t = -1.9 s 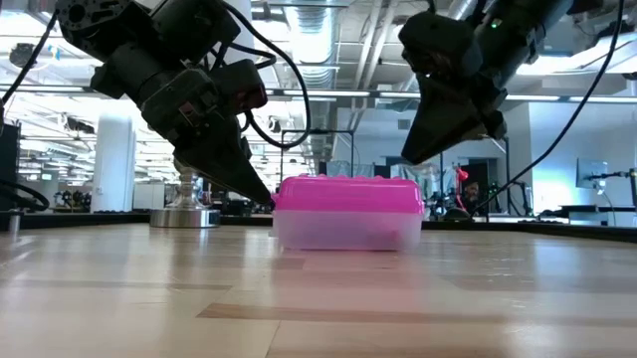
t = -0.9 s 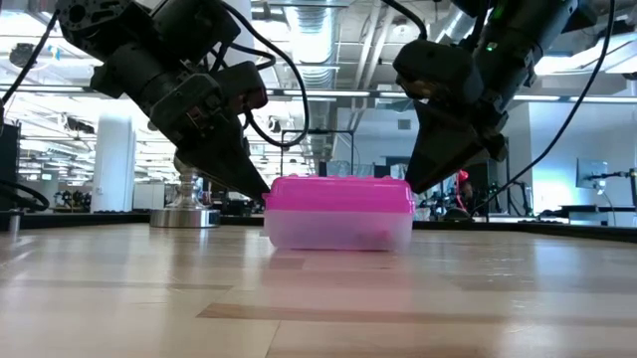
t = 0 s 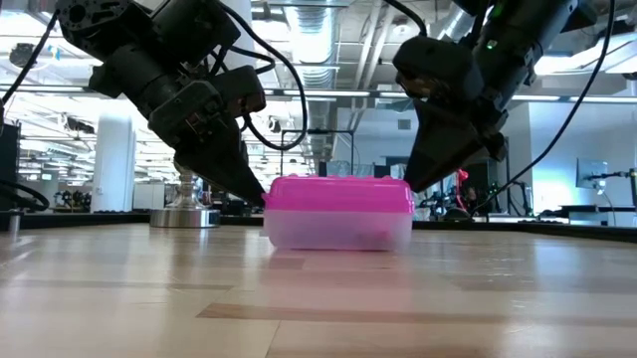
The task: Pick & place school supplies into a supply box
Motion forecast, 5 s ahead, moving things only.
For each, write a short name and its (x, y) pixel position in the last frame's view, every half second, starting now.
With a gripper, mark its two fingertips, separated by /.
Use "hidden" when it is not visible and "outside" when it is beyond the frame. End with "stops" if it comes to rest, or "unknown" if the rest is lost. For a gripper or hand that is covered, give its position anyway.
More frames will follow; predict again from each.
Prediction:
robot's left gripper: (267, 203)/(267, 202) (267, 203)/(267, 202) (287, 140)/(287, 138) outside (231, 41)/(231, 41) outside outside (205, 29)/(204, 26) (183, 38)/(182, 35) (167, 34)/(166, 31) (163, 30)/(161, 27)
robot's right gripper: (407, 186)/(412, 189) (411, 188)/(416, 190) (411, 152)/(415, 156) (420, 41)/(422, 47) (473, 53)/(475, 56) (468, 45)/(470, 47) (499, 4)/(498, 11) (517, 16)/(513, 23) (512, 33)/(508, 41) (507, 41)/(502, 48) (501, 46)/(497, 53)

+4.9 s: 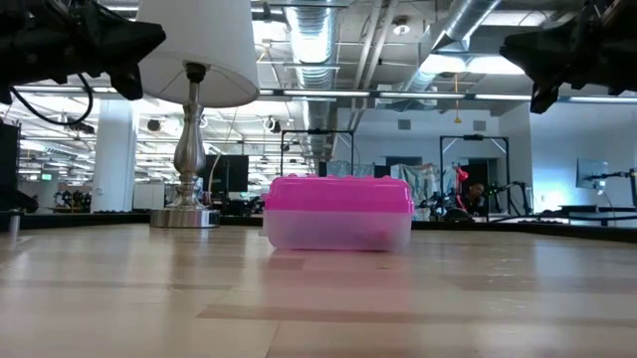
robot's left gripper: (163, 32)/(161, 29) (159, 22)/(157, 18) (160, 55)/(157, 51) (154, 73)/(151, 70) (158, 79)/(155, 76) stops
robot's right gripper: (502, 45)/(499, 51) (503, 42)/(499, 49) (499, 68)/(496, 74) (502, 82)/(498, 88) (494, 90)/(492, 95) stops

